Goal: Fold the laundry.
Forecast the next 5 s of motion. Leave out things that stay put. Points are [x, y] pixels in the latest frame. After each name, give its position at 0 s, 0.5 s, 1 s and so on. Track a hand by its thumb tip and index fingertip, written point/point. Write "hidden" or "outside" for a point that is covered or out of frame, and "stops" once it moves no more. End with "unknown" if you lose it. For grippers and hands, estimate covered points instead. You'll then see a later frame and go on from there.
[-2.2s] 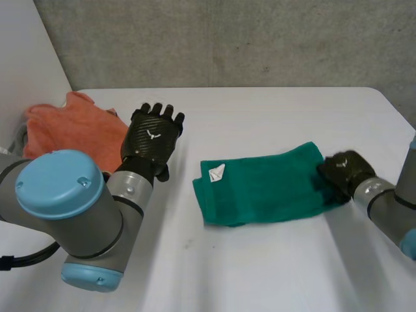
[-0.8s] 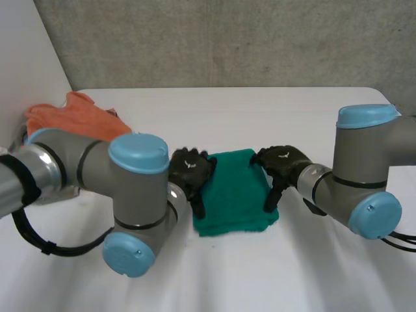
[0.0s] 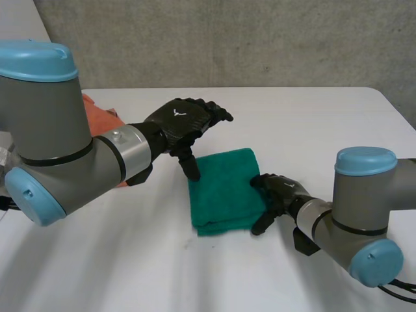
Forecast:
green towel: [228, 192] [226, 185] [336, 129] [361, 131] [386, 133] [391, 133] stops
orange towel: [77, 138] [77, 138] [77, 138] [77, 138] [77, 138] [77, 139] [77, 139] [78, 140] [83, 137] [121, 135] [226, 208]
left robot hand: [195, 177]/[231, 119] [194, 181]/[231, 121] [196, 176]/[233, 114] [194, 179]/[232, 116] [193, 182]/[232, 118] [149, 180]/[182, 124] [95, 177]/[119, 130] [55, 168]/[72, 127] [79, 130]/[90, 90] [133, 106]/[143, 77] [196, 172]/[213, 107]
right robot hand: [256, 231]/[252, 183] [251, 197]/[246, 168] [362, 135]/[364, 112] outside outside outside outside [262, 242]/[227, 192] [268, 237]/[234, 187] [291, 207]/[265, 156] [312, 198]/[290, 143]

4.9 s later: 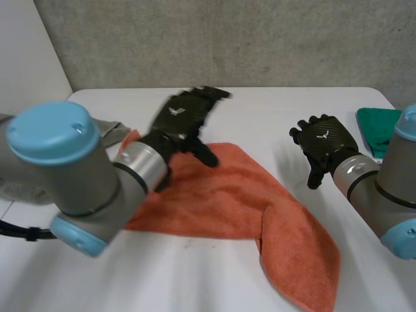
orange towel: [226, 208] [226, 208] [220, 207] [220, 202] [222, 195] [218, 184] [212, 172] [220, 189] [214, 192] stops
left robot hand: [214, 163]/[229, 95] [127, 208]/[148, 157] [101, 202]/[119, 166] [99, 208]/[118, 172] [99, 221]/[120, 180] [89, 194]/[105, 164] [71, 139]/[81, 119] [108, 168]/[118, 145] [123, 195]/[140, 147] [121, 202]/[141, 160] [126, 197]/[147, 158]
right robot hand: [313, 186]/[292, 132] [310, 247]/[281, 189] [294, 276]/[260, 213] [300, 242]/[272, 194] [312, 195]/[294, 166] [326, 161]/[311, 141] [340, 130]/[323, 113] [323, 139]/[310, 119] [319, 179]/[310, 130] [318, 195]/[310, 163] [324, 184]/[315, 162]

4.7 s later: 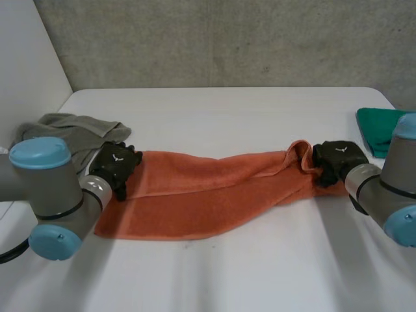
orange towel: [213, 190] [219, 192] [232, 195] [244, 197] [241, 193] [224, 179] [207, 166] [194, 153] [238, 135] [257, 125] [254, 142]
left robot hand: [121, 198]/[140, 157] [130, 196]/[151, 159] [124, 175]/[140, 149] [117, 153]/[126, 137] [117, 143]/[124, 127] [123, 130]/[128, 112] [128, 117]/[133, 97] [132, 106]/[135, 85] [95, 120]/[99, 99] [124, 77]/[131, 61] [118, 110]/[126, 93]
right robot hand: [322, 183]/[315, 162] [325, 185]/[314, 162] [341, 167]/[328, 147] [358, 149]/[342, 131] [352, 147]/[336, 132] [307, 153]/[293, 135] [263, 160]/[251, 139] [236, 150]/[221, 131] [328, 88]/[306, 64] [311, 79]/[296, 61] [329, 127]/[312, 97]

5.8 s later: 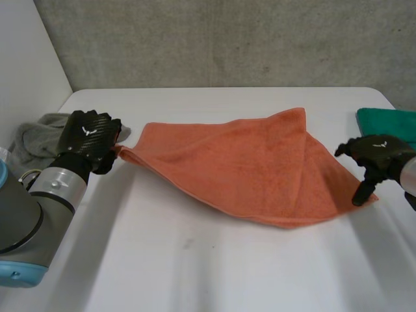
orange towel: [250, 169] [250, 169] [249, 168] [248, 167] [245, 164] [242, 171] [240, 193] [226, 109] [211, 25] [226, 121] [237, 195]
left robot hand: [109, 163]/[117, 144] [109, 164]/[116, 145] [109, 166]/[117, 147] [109, 167]/[117, 148] [109, 168]/[116, 149] [97, 177]/[105, 159] [70, 198]/[79, 181] [63, 113]/[71, 94] [57, 27]/[62, 6] [67, 137]/[81, 113] [82, 215]/[101, 185]
right robot hand: [357, 202]/[337, 153] [358, 218]/[336, 187] [357, 213]/[336, 182] [351, 199]/[333, 172] [346, 185]/[331, 165] [367, 187]/[355, 175] [410, 212]/[393, 198] [394, 121]/[381, 104] [378, 31]/[369, 10] [382, 132]/[366, 114] [378, 204]/[357, 186]

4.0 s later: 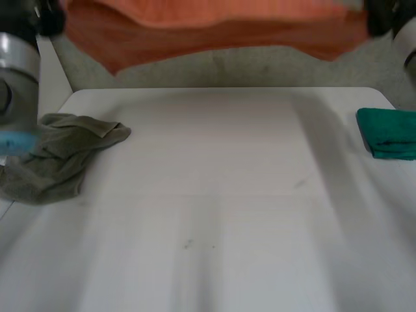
orange towel: [211, 25] [226, 121] [237, 195] [235, 181] [235, 181] [239, 182] [260, 183] [273, 186] [260, 194] [253, 195] [226, 196]
left robot hand: [57, 27]/[62, 6] [67, 137]/[81, 113] [82, 215]/[101, 185] [116, 168]/[126, 123] [115, 179]/[128, 129] [114, 187]/[129, 133] [113, 189]/[128, 134] [115, 190]/[131, 134] [131, 189]/[150, 134] [148, 185]/[168, 128] [131, 162]/[145, 97]
right robot hand: [378, 31]/[369, 10] [382, 132]/[366, 114] [378, 204]/[357, 186] [344, 162]/[324, 123] [360, 187]/[345, 153] [365, 202]/[351, 172] [320, 175]/[301, 146] [277, 161]/[253, 129] [267, 197]/[240, 155] [312, 215]/[292, 185] [207, 223]/[172, 177]

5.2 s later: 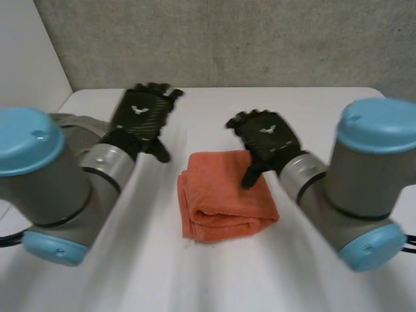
orange towel: [226, 196] [226, 198] [226, 197] [225, 197] [221, 184] [263, 159] [341, 132] [384, 123] [392, 122] stops
grey towel: [55, 157] [55, 157] [55, 157] [55, 157] [55, 157] [55, 157] [55, 157] [55, 157] [55, 157] [55, 156] [98, 155]
left robot hand: [165, 159]/[180, 93] [205, 220]/[212, 167] [201, 195]/[222, 136] [196, 170]/[232, 106] [195, 174]/[230, 111] [194, 178]/[227, 115] [193, 180]/[224, 117] [195, 183]/[225, 119] [149, 149]/[166, 82] [85, 133]/[95, 73] [95, 154]/[110, 120]
right robot hand: [246, 185]/[229, 125] [251, 214]/[237, 168] [247, 227]/[229, 179] [244, 241]/[222, 190] [244, 210]/[226, 172] [287, 170]/[273, 143] [364, 140]/[351, 115] [406, 147]/[399, 118] [347, 144]/[341, 98] [277, 159]/[266, 97] [281, 185]/[265, 124]

